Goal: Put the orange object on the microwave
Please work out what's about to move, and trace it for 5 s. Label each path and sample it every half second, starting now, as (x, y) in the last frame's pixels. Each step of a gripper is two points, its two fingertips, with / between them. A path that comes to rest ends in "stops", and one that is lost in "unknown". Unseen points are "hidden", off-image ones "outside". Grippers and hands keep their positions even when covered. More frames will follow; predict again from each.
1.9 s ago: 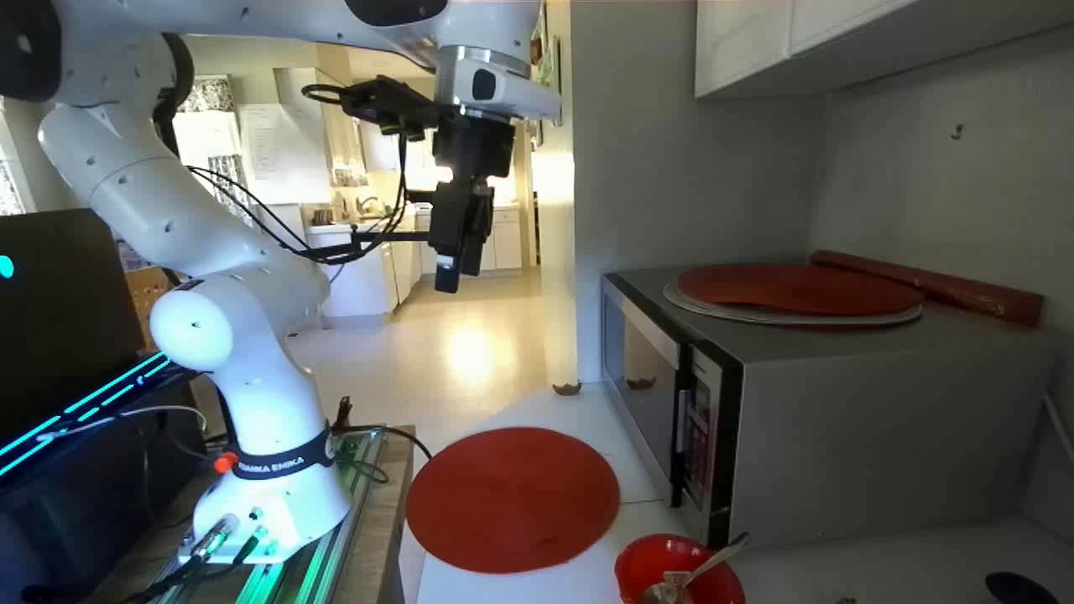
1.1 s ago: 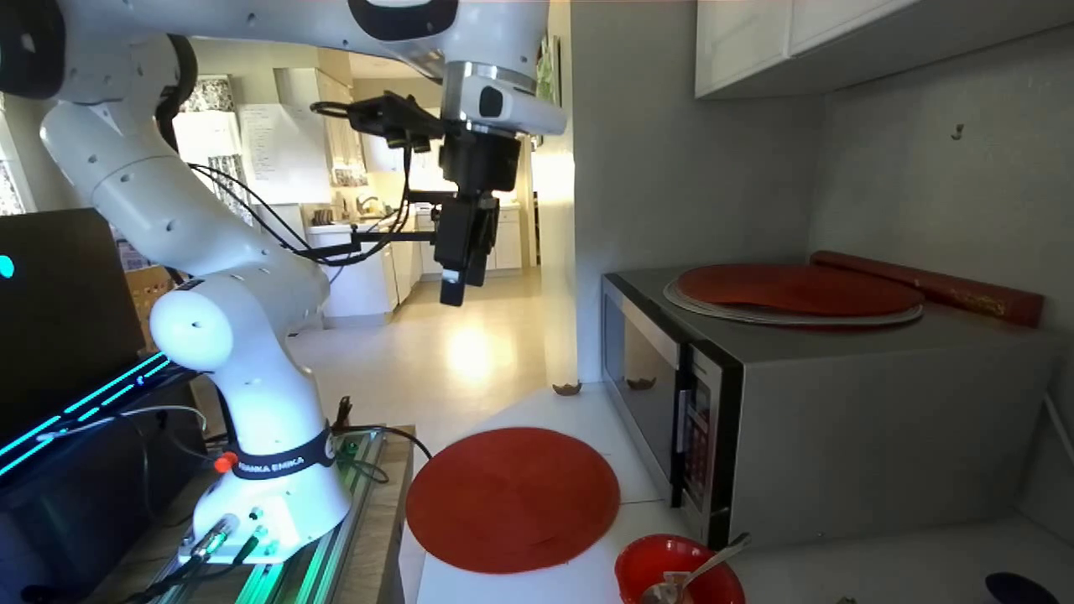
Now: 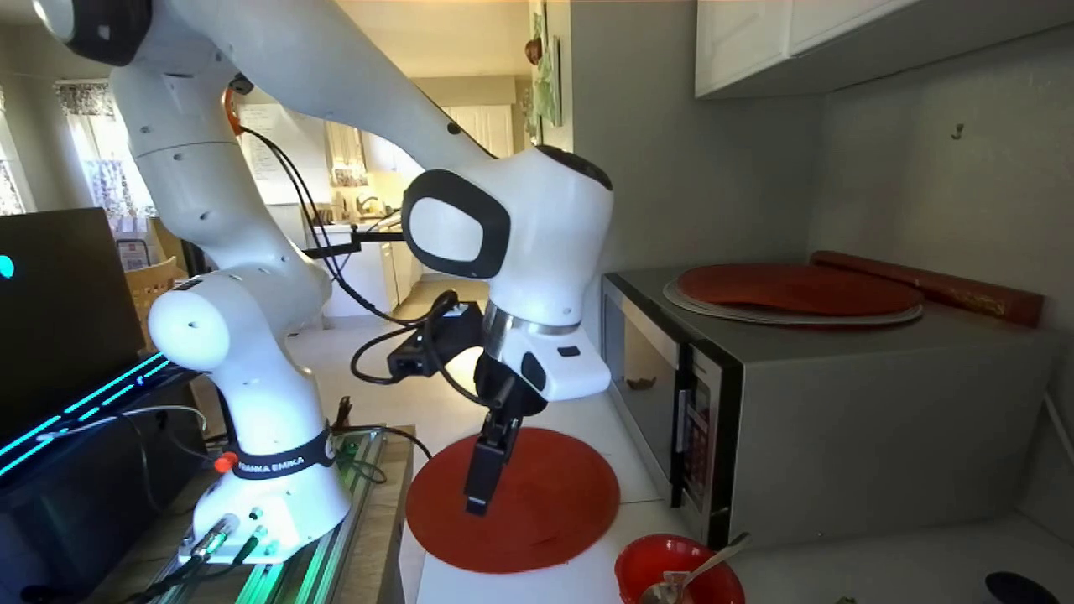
gripper: (475, 512)/(498, 458) (504, 511)/(521, 455) (531, 526)/(544, 466) (529, 527)/(543, 468) (491, 542)/(493, 478) (492, 540)/(494, 477) (505, 536)/(503, 475) (529, 533)/(516, 475) (572, 555)/(554, 497) (580, 578)/(562, 517) (580, 580)/(561, 520)

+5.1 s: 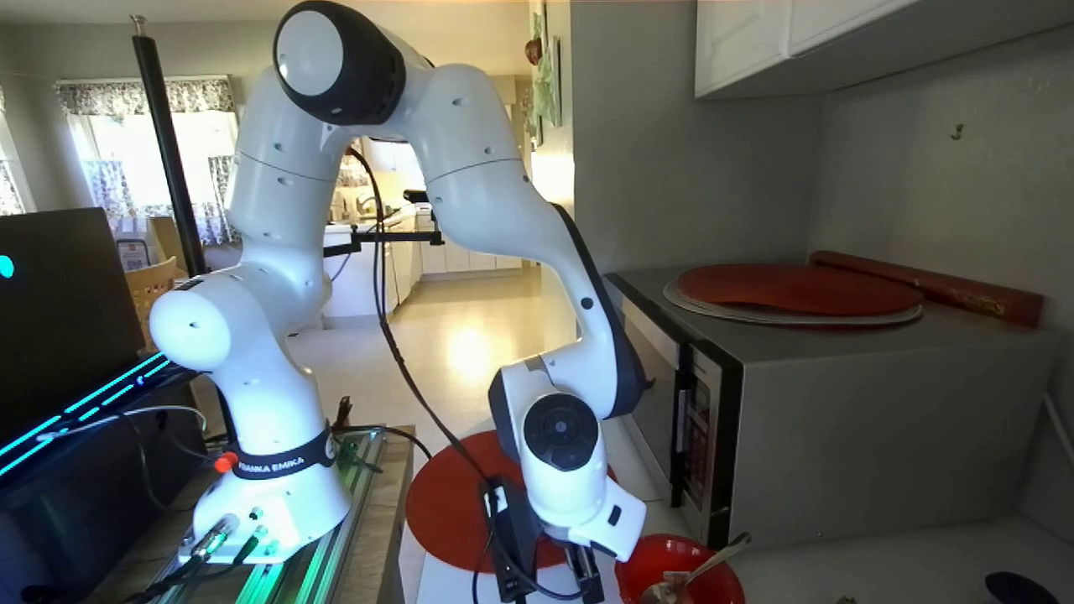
gripper: (580, 580)/(560, 520) (571, 584)/(548, 525) (555, 584)/(530, 527) (537, 574)/(513, 519) (537, 568)/(513, 515) (545, 567)/(520, 515) (552, 575)/(524, 523) (530, 576)/(505, 527) (528, 557)/(507, 511) (525, 549)/(506, 505) (537, 548)/(519, 503)

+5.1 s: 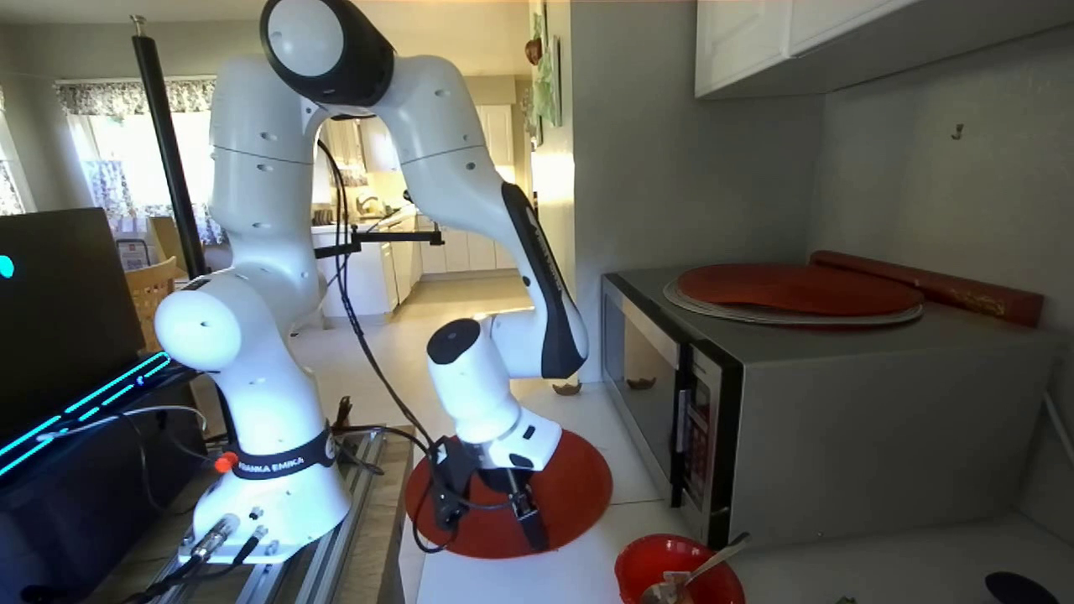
round orange placemat: (508, 488) (508, 488) (508, 489) (508, 489) (508, 490) (508, 491) (507, 493) (505, 487) (507, 475) (514, 458) (515, 437)
gripper: (541, 548)/(523, 504) (540, 553)/(524, 508) (537, 560)/(522, 515) (539, 562)/(525, 521) (539, 562)/(525, 520) (539, 555)/(530, 530) (537, 548)/(532, 532) (529, 532)/(529, 532) (517, 518)/(517, 518) (537, 491)/(537, 491) (535, 465)/(535, 465)

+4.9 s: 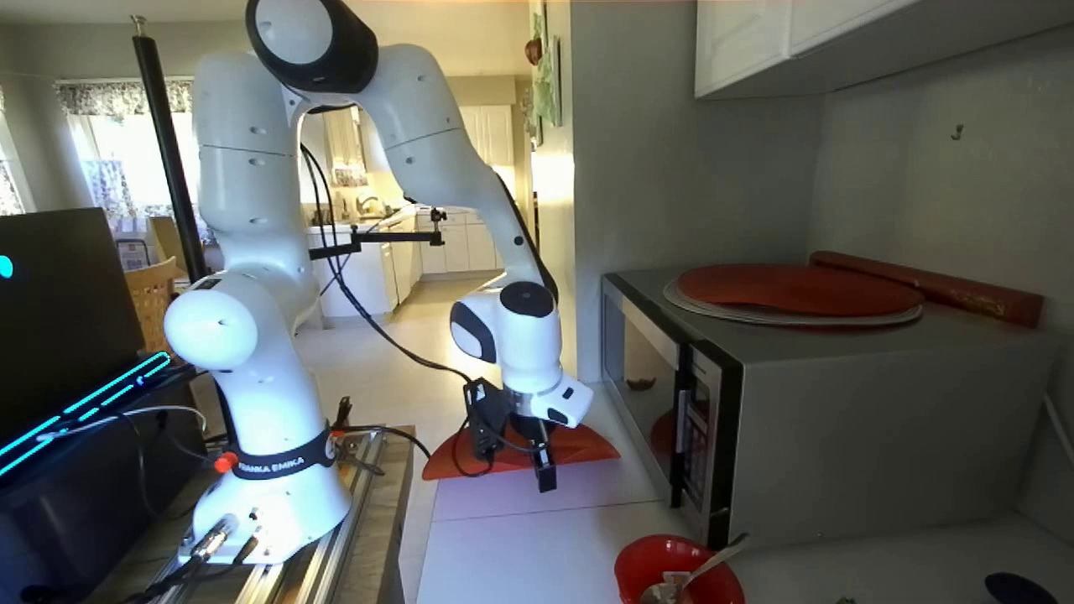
round orange placemat: (519, 448) (506, 407) (493, 348) (488, 273) (510, 236) (519, 218) (535, 206) (592, 180) (655, 172) (696, 167) (716, 163)
gripper: (539, 474)/(539, 474) (528, 411)/(528, 411) (500, 307)/(500, 307) (497, 212)/(497, 212) (522, 161)/(522, 161) (524, 162)/(524, 162) (530, 142)/(530, 142) (581, 115)/(581, 115) (649, 114)/(649, 114) (682, 103)/(682, 103) (699, 99)/(699, 99)

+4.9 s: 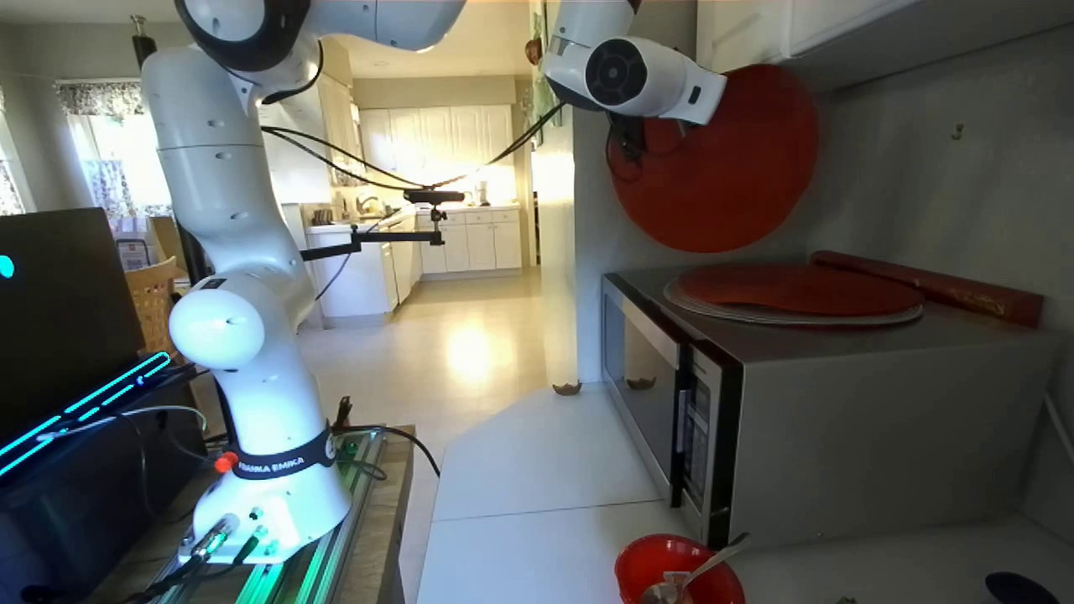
round orange placemat: (715, 159) (717, 174) (720, 188) (762, 198) (804, 207) (820, 217) (818, 226) (848, 212) (851, 236) (834, 244) (816, 244)
gripper: (697, 96)/(697, 96) (699, 100)/(699, 100) (700, 121)/(700, 121) (703, 109)/(703, 109) (770, 117)/(770, 117) (805, 152)/(805, 152) (807, 167)/(807, 167) (826, 160)/(826, 160) (830, 202)/(830, 202) (800, 228)/(800, 228) (764, 224)/(764, 224)

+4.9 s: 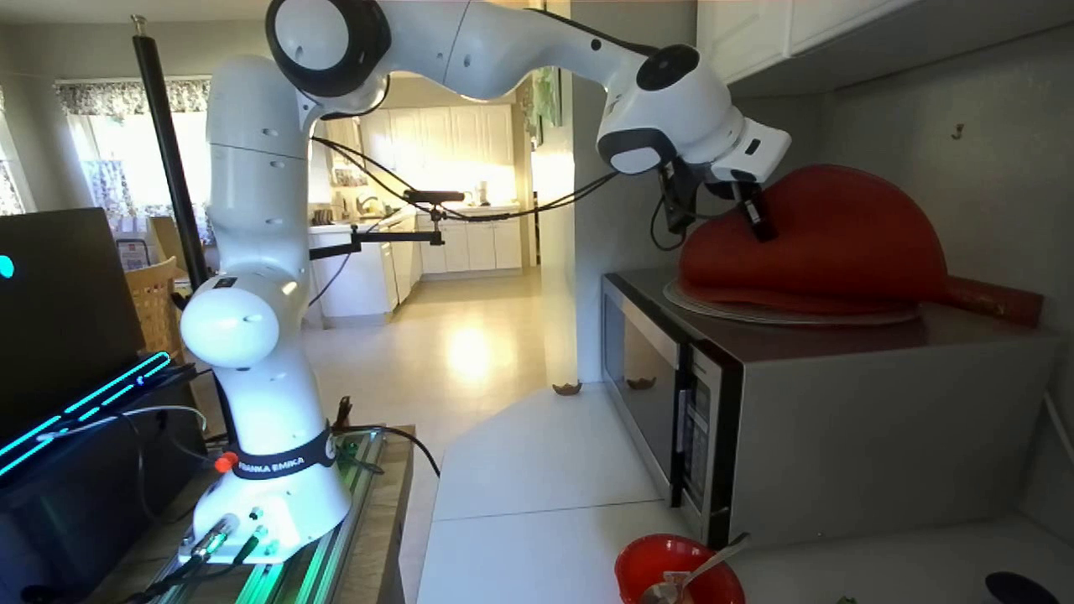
round orange placemat: (816, 243) (817, 249) (818, 255) (818, 263) (805, 274) (796, 278) (795, 283) (796, 289) stops
gripper: (767, 224)/(767, 224) (744, 222)/(744, 222) (759, 222)/(759, 222) (786, 243)/(786, 242) (763, 276)/(763, 276) (744, 272)/(743, 266) (751, 272)/(747, 246) (782, 266)/(779, 232) (794, 266)/(792, 235) (789, 272)/(788, 241) (756, 288)/(757, 259)

